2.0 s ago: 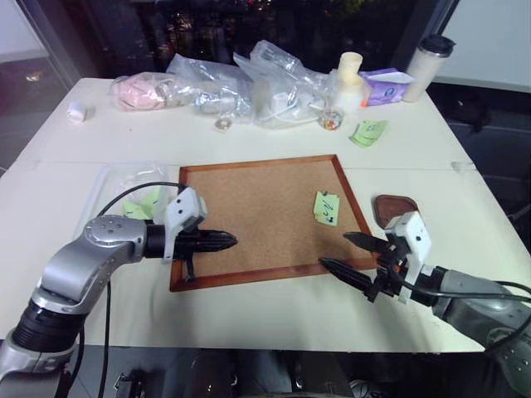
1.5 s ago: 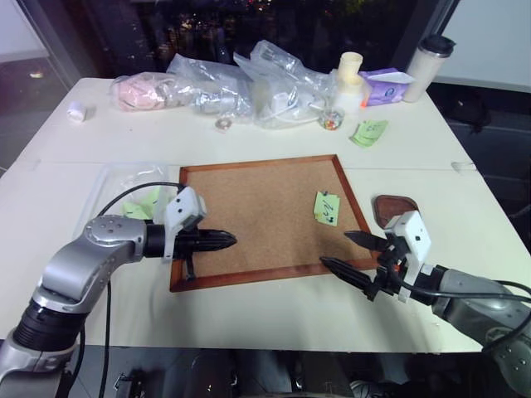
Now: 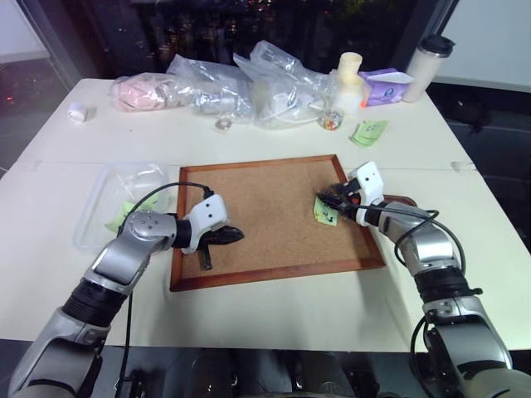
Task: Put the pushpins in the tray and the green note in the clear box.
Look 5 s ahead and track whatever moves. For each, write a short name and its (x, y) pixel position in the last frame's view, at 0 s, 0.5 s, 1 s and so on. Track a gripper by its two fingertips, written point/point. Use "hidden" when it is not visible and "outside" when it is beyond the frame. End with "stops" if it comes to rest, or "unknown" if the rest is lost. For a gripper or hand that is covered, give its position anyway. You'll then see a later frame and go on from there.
blue pushpin: (325, 193) (324, 192) (344, 167) (374, 184) (384, 199) (387, 208) hidden hidden hidden hidden (386, 208)
green pushpin: (329, 219) (329, 219) (329, 219) (331, 218) (331, 218) (331, 218) (331, 218) (330, 218) (349, 192) (371, 200) (389, 218)
right gripper: (316, 194)/(331, 185) (321, 191)/(325, 189) (342, 167)/(345, 164) (372, 184)/(375, 181) (382, 198)/(385, 196) (373, 212)/(386, 205) (315, 226)/(340, 210) (328, 217)/(331, 215) (347, 192)/(350, 188) (369, 200)/(372, 197) (384, 207)/(396, 204)

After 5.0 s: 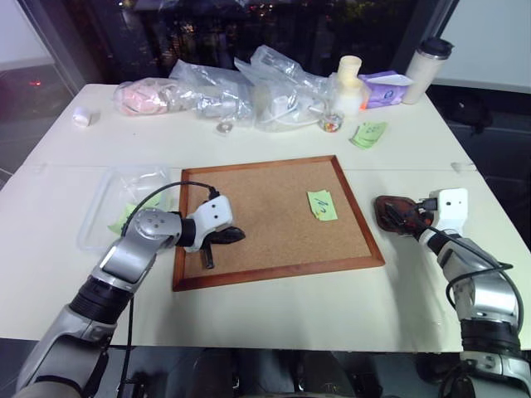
green note: (321, 205) (321, 205) (321, 205) (321, 203) (323, 196) (326, 188) (325, 181) (322, 174) (319, 171) (313, 171) (313, 182)
yellow pushpin: (317, 213) (317, 213) (317, 213) (316, 212) (318, 204) (320, 196) (320, 188) (318, 182) (315, 180) (343, 155) (412, 187)
left gripper: (246, 236)/(243, 232) (246, 236)/(243, 232) (246, 236)/(243, 232) (245, 234)/(242, 230) (248, 220)/(246, 216) (252, 206)/(250, 202) (285, 169)/(287, 159) (301, 177)/(313, 165) (322, 170)/(325, 166) (320, 167)/(321, 165) (325, 181)/(322, 177)
right gripper: (384, 207)/(396, 204) (349, 194)/(381, 180) (305, 216)/(327, 202) (309, 214)/(319, 208) (313, 205)/(320, 201) (318, 196)/(321, 193) (318, 188)/(321, 185) (315, 182)/(318, 179) (312, 180)/(315, 178) (340, 154)/(344, 152) (409, 187)/(413, 184)

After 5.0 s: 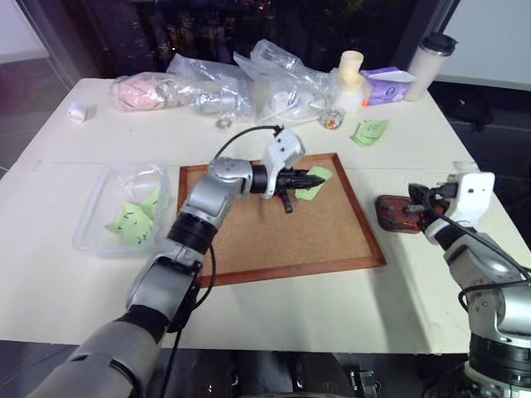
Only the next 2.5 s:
green note: (313, 182) (314, 200) (308, 193) (164, 112) (138, 187) (144, 199)
yellow pushpin: (412, 187) (402, 208) (398, 210) hidden hidden hidden
left gripper: (325, 181)/(322, 177) (326, 201)/(323, 197) (320, 192)/(314, 187) (176, 119)/(172, 115) (140, 175)/(132, 173) (137, 165)/(97, 160)
right gripper: (409, 187)/(413, 184) (399, 207)/(402, 205) (392, 205)/(400, 200) (291, 204)/(309, 175) (274, 225)/(286, 191) (280, 225)/(293, 193)

